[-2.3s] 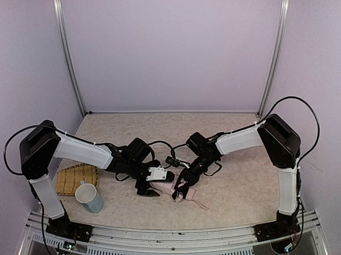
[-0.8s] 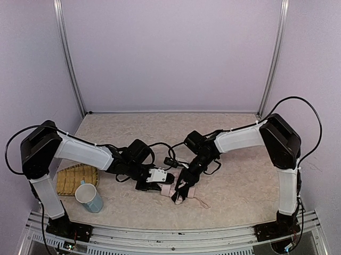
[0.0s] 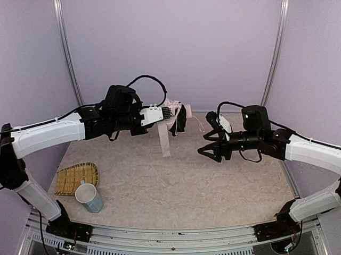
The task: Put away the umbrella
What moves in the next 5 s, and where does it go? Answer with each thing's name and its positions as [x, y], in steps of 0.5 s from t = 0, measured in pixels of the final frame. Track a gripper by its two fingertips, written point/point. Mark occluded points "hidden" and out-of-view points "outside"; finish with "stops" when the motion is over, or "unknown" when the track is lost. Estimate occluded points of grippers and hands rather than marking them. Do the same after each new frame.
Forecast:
pink and black folding umbrella: [170, 117] [177, 86] [177, 86] [176, 84] [176, 84] [176, 87] [177, 109] [178, 137] [175, 163] [169, 169] [167, 176]
robot's left gripper: [154, 114]/[155, 121] [156, 85]/[158, 92] [156, 84]/[158, 92] [155, 83]/[157, 91] [155, 83]/[157, 91] [152, 81]/[155, 89] [162, 92]/[163, 100] [165, 138]/[162, 146] [159, 162]/[157, 167] [156, 167]/[155, 171] [154, 172]/[155, 175]
robot's right gripper: [198, 151]/[204, 138] [178, 140]/[181, 123] [164, 141]/[165, 126] [178, 141]/[181, 123] [166, 141]/[170, 123] [163, 134]/[163, 134] [175, 134]/[175, 134] [172, 101]/[172, 101] [158, 136]/[158, 136] [153, 154]/[153, 154] [156, 170]/[156, 170]

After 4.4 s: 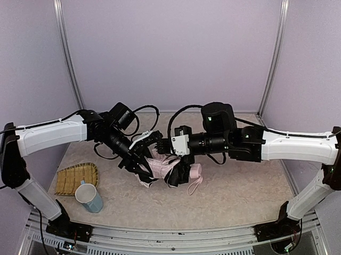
pink and black folding umbrella: [169, 168] [167, 176] [167, 182] [166, 176] [167, 166] [170, 113] [172, 79] [171, 78] [168, 85] [175, 120] [176, 147]
robot's left gripper: [157, 169]/[155, 173] [154, 170]/[155, 173] [155, 182]/[155, 184] [155, 173]/[155, 176] [155, 174]/[155, 178] [158, 103]/[160, 109] [157, 77]/[159, 84] [156, 78]/[159, 85] [154, 78]/[157, 85] [168, 130]/[167, 137] [162, 149]/[161, 154]
robot's right gripper: [155, 150]/[155, 150] [154, 167]/[154, 167] [161, 181]/[161, 181] [167, 201]/[165, 196] [179, 154]/[182, 143] [194, 142]/[202, 122] [174, 136]/[176, 119] [162, 131]/[162, 124] [165, 129]/[165, 129] [178, 92]/[178, 92] [161, 123]/[161, 123]

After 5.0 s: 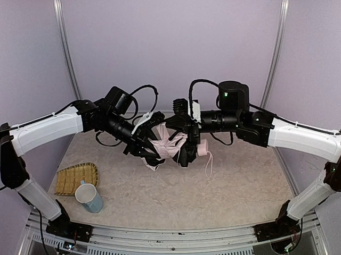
pink and black folding umbrella: [175, 148] [172, 156] [167, 172] [167, 174] [167, 171] [165, 158] [165, 122] [168, 83] [168, 82] [177, 104] [177, 134]
robot's left gripper: [163, 150]/[161, 155] [161, 157]/[159, 160] [156, 171]/[156, 173] [157, 174]/[158, 176] [156, 171]/[156, 172] [156, 169]/[157, 171] [156, 110]/[157, 114] [154, 84]/[156, 90] [155, 83]/[157, 89] [160, 96]/[160, 103] [167, 141]/[166, 148]
robot's right gripper: [161, 124]/[161, 124] [155, 152]/[155, 152] [163, 174]/[163, 174] [163, 177]/[163, 177] [167, 187]/[167, 186] [167, 169]/[167, 165] [182, 145]/[191, 122] [169, 142]/[173, 122] [160, 130]/[161, 128] [181, 123]/[181, 123] [173, 100]/[173, 100]

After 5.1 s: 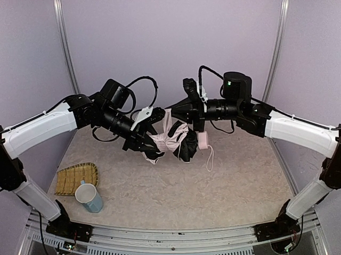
pink and black folding umbrella: [175, 142] [175, 150] [170, 165] [166, 174] [167, 176] [167, 176] [168, 177] [168, 173] [165, 167] [168, 126] [169, 98]
robot's left gripper: [162, 144]/[161, 150] [163, 151]/[161, 155] [157, 163]/[158, 166] [155, 177]/[156, 179] [156, 172]/[157, 175] [156, 158]/[155, 167] [163, 163]/[163, 176] [162, 171]/[163, 178] [159, 169]/[160, 172] [159, 118]/[161, 125] [163, 102]/[167, 110]
robot's right gripper: [167, 110]/[167, 110] [156, 132]/[156, 132] [156, 162]/[156, 162] [164, 179]/[164, 179] [164, 178]/[164, 178] [163, 181]/[163, 181] [164, 182]/[164, 182] [169, 185]/[168, 183] [175, 174]/[176, 168] [187, 132]/[200, 120] [166, 112]/[177, 102]

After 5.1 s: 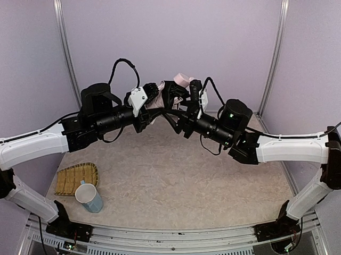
pink and black folding umbrella: [168, 97] [160, 90] [162, 92] [164, 95] [164, 99] [170, 95] [167, 93] [165, 104] [157, 91] [162, 98] [157, 128]
robot's left gripper: [161, 101]/[166, 109] [155, 94]/[158, 103] [158, 96]/[160, 106] [158, 98]/[160, 108] [158, 103]/[159, 113] [171, 106]/[167, 116] [170, 105]/[165, 117] [171, 120]/[163, 132] [157, 97]/[154, 109] [151, 99]/[152, 103] [154, 136]/[156, 139]
robot's right gripper: [163, 110]/[171, 103] [179, 128]/[188, 113] [174, 125]/[175, 111] [172, 138]/[168, 121] [168, 118]/[168, 118] [177, 113]/[177, 113] [175, 112]/[175, 112] [182, 96]/[187, 88] [190, 121]/[196, 95] [215, 112]/[230, 85] [173, 140]/[165, 115]

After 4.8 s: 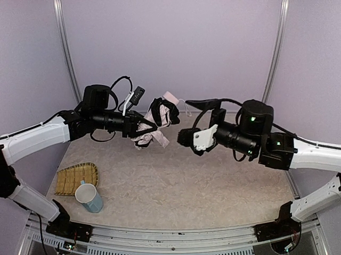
pink and black folding umbrella: [157, 120] [158, 142] [159, 151] [159, 151] [157, 148] [156, 142] [159, 96] [161, 98] [163, 98] [162, 99] [165, 98]
robot's left gripper: [155, 125]/[156, 127] [159, 149]/[160, 153] [161, 155]/[161, 158] [159, 156]/[159, 160] [158, 136]/[157, 153] [140, 96]/[141, 128] [103, 64]/[107, 89] [145, 108]/[149, 121] [152, 106]/[158, 115] [158, 110]/[158, 110] [160, 109]/[161, 109]
robot's right gripper: [182, 134]/[187, 102] [169, 144]/[155, 125] [162, 151]/[153, 141] [159, 150]/[153, 143] [156, 145]/[152, 137] [157, 141]/[154, 132] [159, 99]/[162, 86] [161, 108]/[164, 96] [162, 107]/[166, 95] [162, 108]/[165, 96] [165, 106]/[168, 96]

